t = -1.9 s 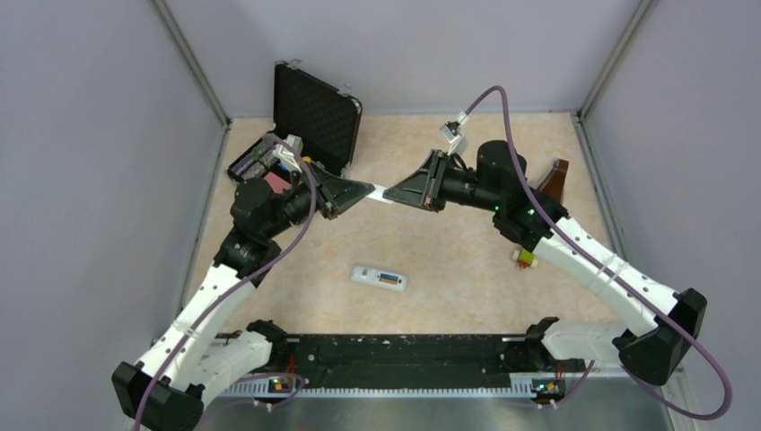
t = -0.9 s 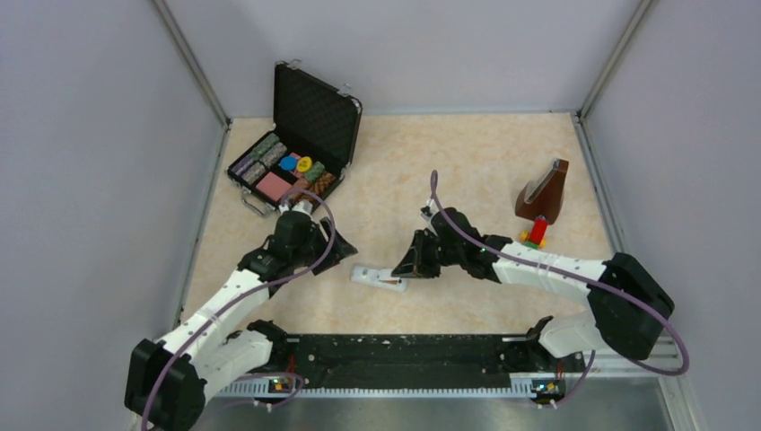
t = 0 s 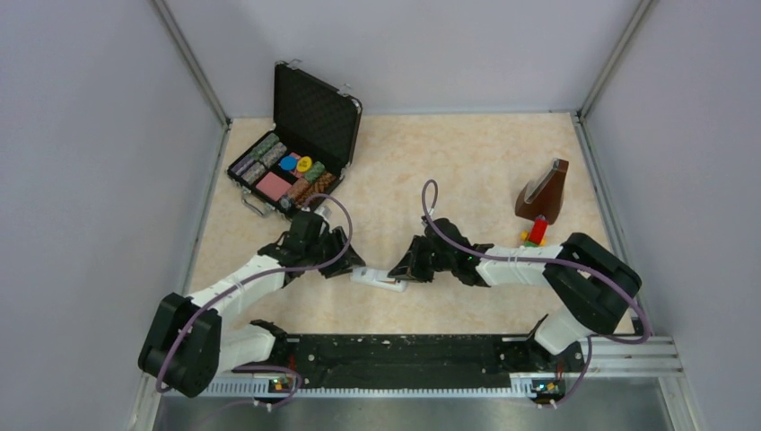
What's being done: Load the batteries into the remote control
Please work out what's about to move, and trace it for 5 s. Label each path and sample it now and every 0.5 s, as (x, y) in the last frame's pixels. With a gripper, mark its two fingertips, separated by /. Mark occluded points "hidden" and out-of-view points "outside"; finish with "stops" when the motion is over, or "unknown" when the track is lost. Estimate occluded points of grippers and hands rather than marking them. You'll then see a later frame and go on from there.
robot's right gripper: (390, 275)/(391, 275) (390, 278)/(391, 278) (390, 279)/(393, 281) (391, 280)/(397, 283) (398, 282)/(405, 285) (398, 278)/(406, 281) (388, 267)/(407, 268) (390, 276)/(405, 271) (389, 279)/(400, 275) (395, 278)/(400, 275) (393, 271)/(397, 268)

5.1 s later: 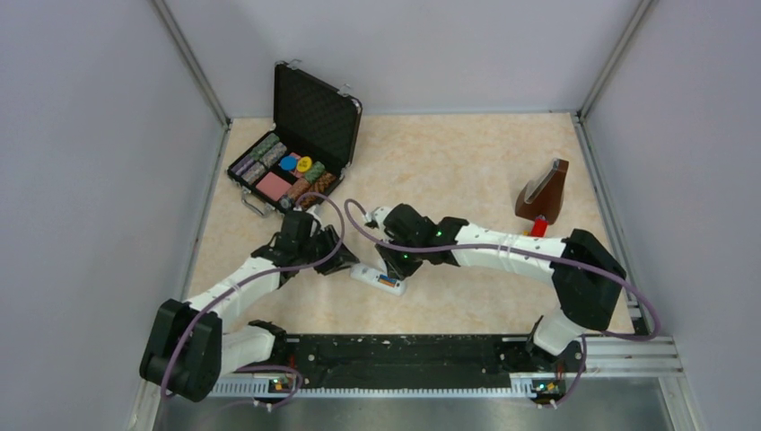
robot's left gripper: (350, 264)/(357, 260) (345, 260)/(352, 255) (336, 261)/(342, 255) stops

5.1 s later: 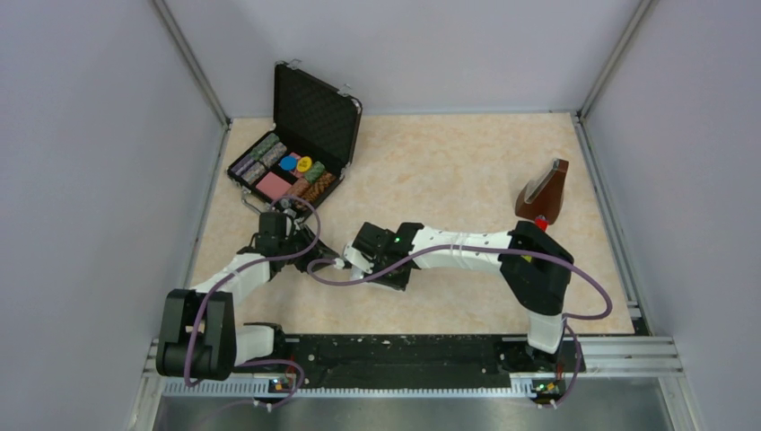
robot's left gripper: (332, 261)/(337, 255) (332, 261)/(337, 255) (332, 261)/(337, 255) (331, 261)/(336, 255) (331, 260)/(336, 255) (331, 260)/(336, 254) (331, 259)/(335, 253) (330, 267)/(333, 263) (334, 278)/(338, 274) (335, 275)/(338, 271) (325, 251)/(328, 247)
robot's right gripper: (396, 286)/(398, 279) (394, 285)/(396, 278) (396, 282)/(397, 274) (396, 279)/(396, 271) (399, 279)/(399, 272) (397, 274)/(396, 267) (396, 271)/(395, 264) (405, 250)/(408, 243) (406, 270)/(408, 264) (402, 269)/(406, 263) (397, 283)/(401, 277)

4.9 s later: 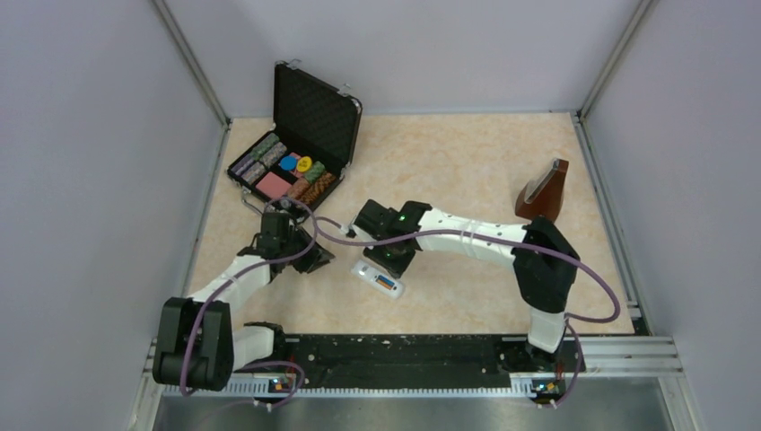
robot's left gripper: (329, 260)/(332, 256) (321, 246)/(324, 242) (320, 244)/(323, 240) (321, 244)/(323, 240) (321, 244)/(324, 240) (321, 244)/(324, 240) (321, 244)/(324, 240) (321, 244)/(324, 240) (322, 244)/(324, 240) (324, 244)/(328, 238) (346, 255)/(351, 251)
robot's right gripper: (395, 275)/(399, 268) (393, 283)/(396, 277) (394, 287)/(397, 281) (391, 288)/(394, 282) (390, 291)/(396, 280) (387, 290)/(394, 279) (391, 284)/(393, 281) (386, 280)/(387, 278) (382, 279)/(383, 277) (381, 276)/(385, 272) (403, 265)/(411, 265)

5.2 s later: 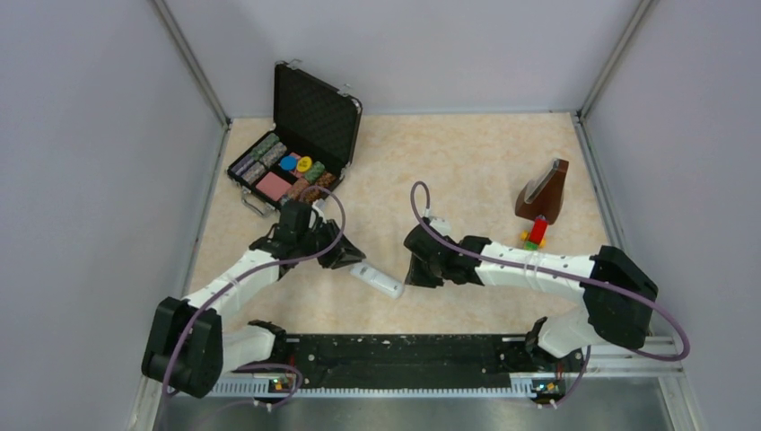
white remote control: (378, 279) (378, 279) (378, 279) (378, 279) (378, 279) (378, 279) (378, 279) (378, 279) (379, 277) (385, 258) (388, 238)
robot's left gripper: (362, 259)/(364, 256) (380, 266)/(380, 266) (383, 270)/(383, 270) (384, 274)/(384, 274) (384, 276)/(384, 276) (383, 278)/(383, 278) (384, 277)/(384, 277) (364, 245)/(366, 243) (271, 240)/(283, 223) (258, 252)/(278, 223) (267, 260)/(291, 234)
robot's right gripper: (407, 280)/(411, 281) (394, 284)/(395, 284) (393, 284)/(395, 285) (394, 285)/(397, 286) (395, 286)/(396, 286) (394, 286)/(394, 286) (392, 284)/(396, 285) (385, 262)/(408, 256) (375, 287)/(394, 266) (378, 274)/(389, 266) (376, 250)/(403, 241)

